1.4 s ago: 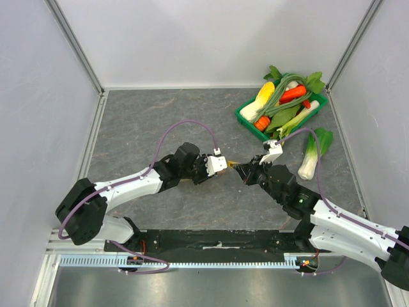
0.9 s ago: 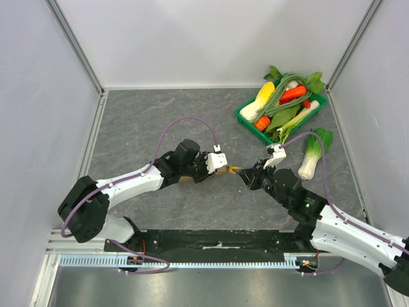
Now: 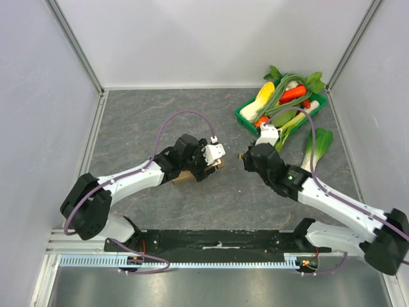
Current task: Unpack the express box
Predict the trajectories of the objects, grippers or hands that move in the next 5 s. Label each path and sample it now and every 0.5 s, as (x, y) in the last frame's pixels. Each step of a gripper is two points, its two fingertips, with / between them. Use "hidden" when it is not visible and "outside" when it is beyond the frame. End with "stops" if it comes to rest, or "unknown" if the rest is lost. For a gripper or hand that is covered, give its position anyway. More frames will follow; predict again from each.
brown cardboard box: (198, 171) (197, 168) (195, 166) (194, 166) (194, 169) (189, 176) (183, 187) (181, 191) stops
yellow utility knife: (251, 159) (243, 162) (236, 165) (233, 166) (233, 166) hidden (233, 166) stops
robot's left gripper: (204, 155)/(212, 172) (199, 151)/(208, 168) (190, 139)/(204, 155) (196, 162)/(199, 164) (187, 186)/(187, 186) (178, 174)/(178, 174) (148, 179)/(152, 177) (156, 188)/(161, 184) (160, 197)/(164, 194) stops
robot's right gripper: (244, 155)/(245, 155) (233, 143)/(236, 145) (244, 143)/(262, 150) (213, 128)/(221, 127) (207, 156)/(213, 153) (202, 178)/(209, 174) (188, 180)/(199, 172) (189, 184)/(202, 173) (190, 186)/(202, 176) (192, 184)/(203, 176) (196, 183)/(207, 177)

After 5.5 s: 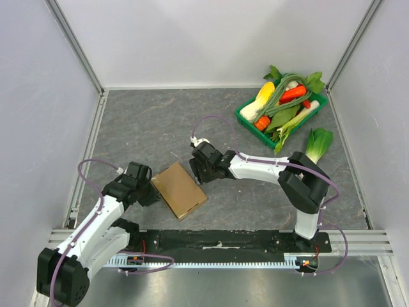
brown cardboard box: (180, 191) (180, 191) (180, 190) (182, 183) (184, 176) (185, 175) (187, 175) (188, 176) (187, 178) (186, 181) (186, 185)
yellow tube: hidden hidden hidden hidden hidden hidden hidden (182, 179) (181, 183) (181, 186) (181, 191)
robot's left gripper: (158, 198)/(160, 197) (160, 199)/(161, 198) (162, 196)/(162, 196) (167, 174)/(167, 174) (169, 170)/(169, 170) (169, 168)/(169, 168) (167, 162)/(167, 162) (166, 164)/(166, 164) (166, 166)/(166, 166) (165, 167)/(165, 167) (164, 171)/(164, 171)
robot's right gripper: (197, 181)/(207, 177) (197, 180)/(207, 176) (197, 180)/(208, 176) (187, 162)/(204, 154) (175, 169)/(192, 159) (182, 169)/(196, 162) (204, 166)/(220, 160) (187, 164)/(203, 158) (182, 178)/(196, 171) (183, 183)/(194, 177) (178, 187)/(188, 183)

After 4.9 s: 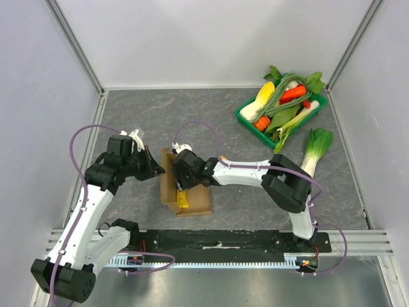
brown cardboard box: (186, 185) (184, 186) (183, 186) (182, 185) (181, 184) (180, 178) (177, 171) stops
yellow tube: (181, 191) (178, 192) (180, 190) (183, 188) (186, 186) (198, 164) (209, 165) (211, 170) stops
robot's left gripper: (164, 171)/(164, 171) (162, 173)/(162, 173) (158, 172)/(158, 172) (157, 173)/(157, 173) (157, 172)/(157, 172) (154, 168)/(154, 168) (155, 152)/(155, 152) (152, 152)/(159, 150) (134, 148)/(151, 143) (112, 171)/(130, 169) (106, 184)/(125, 184)
robot's right gripper: (178, 187)/(188, 182) (174, 188)/(184, 184) (180, 183)/(184, 181) (179, 183)/(190, 179) (183, 180)/(187, 178) (192, 156)/(196, 155) (209, 156)/(214, 155) (206, 168)/(218, 165) (213, 146)/(235, 142) (268, 146)/(291, 146) (292, 147)/(316, 149)

